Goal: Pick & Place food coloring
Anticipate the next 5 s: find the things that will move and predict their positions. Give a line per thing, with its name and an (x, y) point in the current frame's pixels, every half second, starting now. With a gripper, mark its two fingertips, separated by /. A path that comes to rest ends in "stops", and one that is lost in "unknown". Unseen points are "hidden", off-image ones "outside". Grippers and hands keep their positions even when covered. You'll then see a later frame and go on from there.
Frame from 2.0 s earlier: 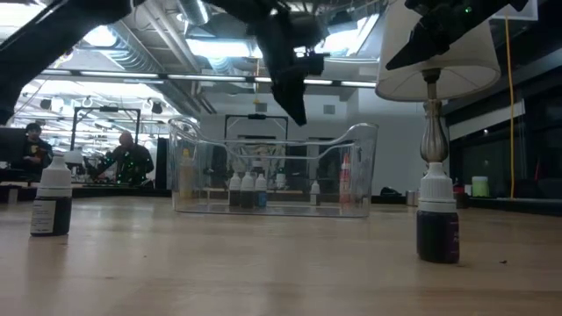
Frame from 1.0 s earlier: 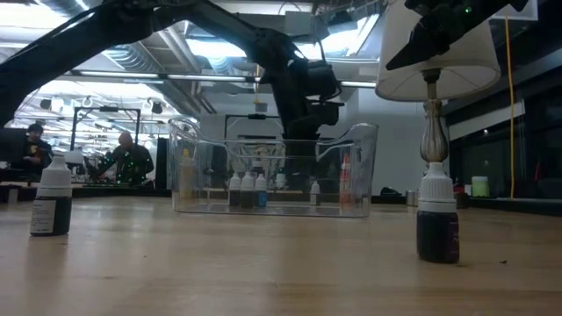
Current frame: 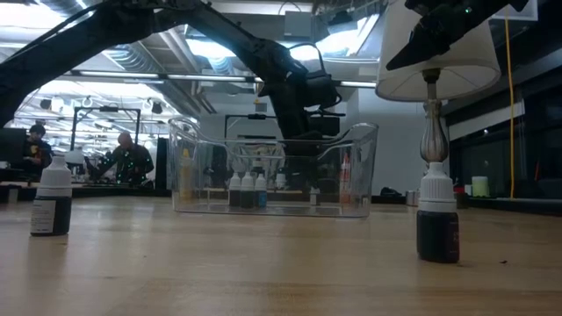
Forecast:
small dark food coloring bottle with white cap: (315, 193) (315, 193) (298, 120) (280, 47) (255, 39) (232, 83) (227, 155) (232, 160) (228, 179) (230, 185) (232, 189)
robot's left gripper: (315, 187)/(316, 187) (315, 187)/(316, 187) (315, 121)/(316, 120) (280, 42)/(280, 39) (246, 6)/(243, 1) (232, 76)/(229, 72) (228, 146)/(226, 145) (233, 153)/(231, 152) (228, 175)/(226, 174) (232, 179)/(230, 179) (235, 179)/(232, 179)

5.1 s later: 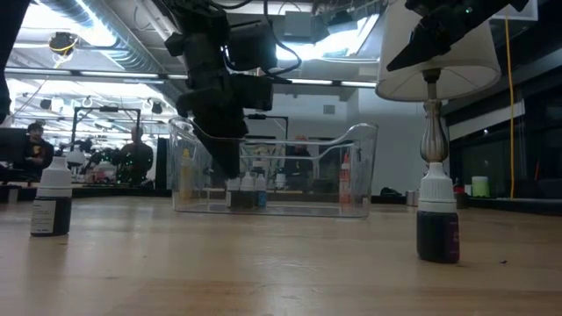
robot's left gripper: (235, 179)/(232, 179) (232, 133)/(229, 130) (216, 26)/(212, 18) outside outside outside outside outside outside (6, 13)/outside (150, 27)/(145, 20)

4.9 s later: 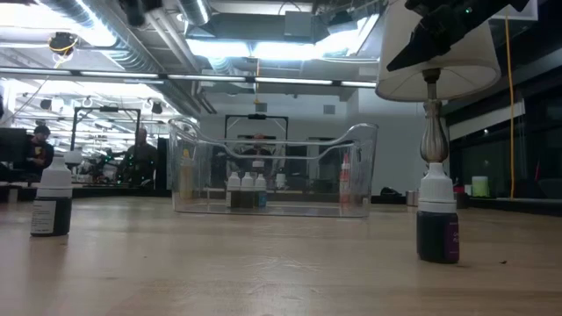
small dark food coloring bottle with white cap: (133, 6) (192, 53) (222, 98) (222, 148) (218, 169) (213, 173) (212, 176) (211, 178) (212, 181) (212, 185) (212, 189)
robot's left gripper: (138, 15)/(133, 7) (195, 59)/(192, 53) (227, 105)/(224, 102) (224, 140)/(221, 138) (218, 164)/(215, 162) (217, 174)/(215, 173) (215, 183)/(213, 182) (213, 185)/(210, 184) (213, 186)/(209, 185) (217, 183)/(213, 182) (235, 132)/(232, 129)

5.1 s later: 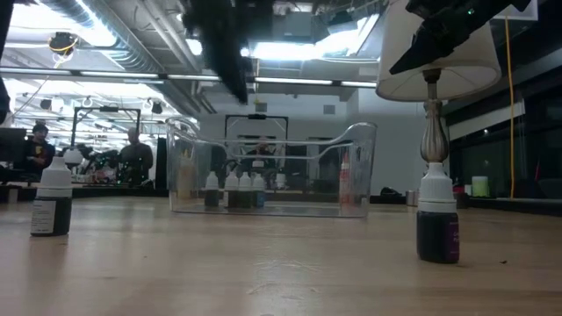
dark food coloring bottle with white label: (53, 197) (53, 197) (53, 197) (53, 197) (53, 197) (53, 197) hidden hidden hidden hidden (263, 88)
robot's left gripper: (242, 105)/(239, 100) outside (77, 63)/(57, 43) (94, 132)/(59, 109) (70, 202)/(18, 196) (69, 207)/(38, 203) (64, 152)/(51, 146) outside outside (257, 26)/(257, 18) (266, 93)/(265, 87)

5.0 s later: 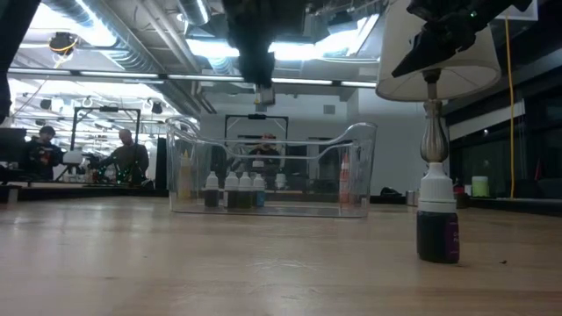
dark food coloring bottle with white label: (263, 88) (254, 139) (245, 158) (243, 169) (240, 189) stops
robot's left gripper: (266, 93)/(265, 87) (254, 149)/(254, 146) (245, 162)/(243, 160) (244, 171)/(242, 169) (241, 189)/(239, 188) (242, 191)/(239, 190) (240, 191)/(237, 189) (245, 162)/(242, 158) (254, 81)/(253, 77) outside outside
robot's right gripper: (393, 77)/(392, 77) (391, 81)/(390, 81) (388, 90)/(386, 91) (388, 90)/(386, 90) (388, 90)/(386, 90) (388, 90)/(386, 90) (388, 90)/(386, 90) (388, 90)/(386, 90) (388, 90)/(386, 91) (387, 90)/(386, 90) (393, 86)/(391, 88)

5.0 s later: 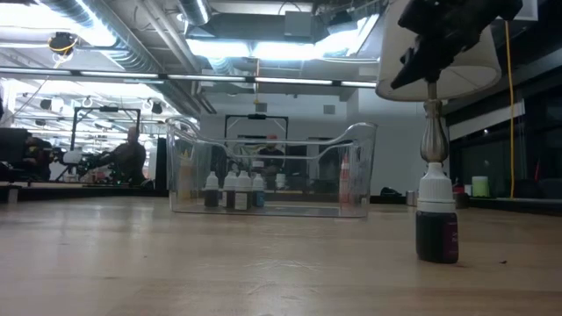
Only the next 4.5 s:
small dark food coloring bottle with white cap: hidden hidden hidden hidden hidden hidden hidden hidden (393, 139) (369, 77)
robot's right gripper: (393, 86)/(391, 88) (411, 113)/(413, 119) (413, 165)/(421, 167) (420, 189)/(429, 188) (421, 189)/(428, 188) (423, 189)/(427, 189) (422, 187)/(422, 187) (410, 176)/(410, 176) (402, 147)/(402, 147) (378, 55)/(378, 56)

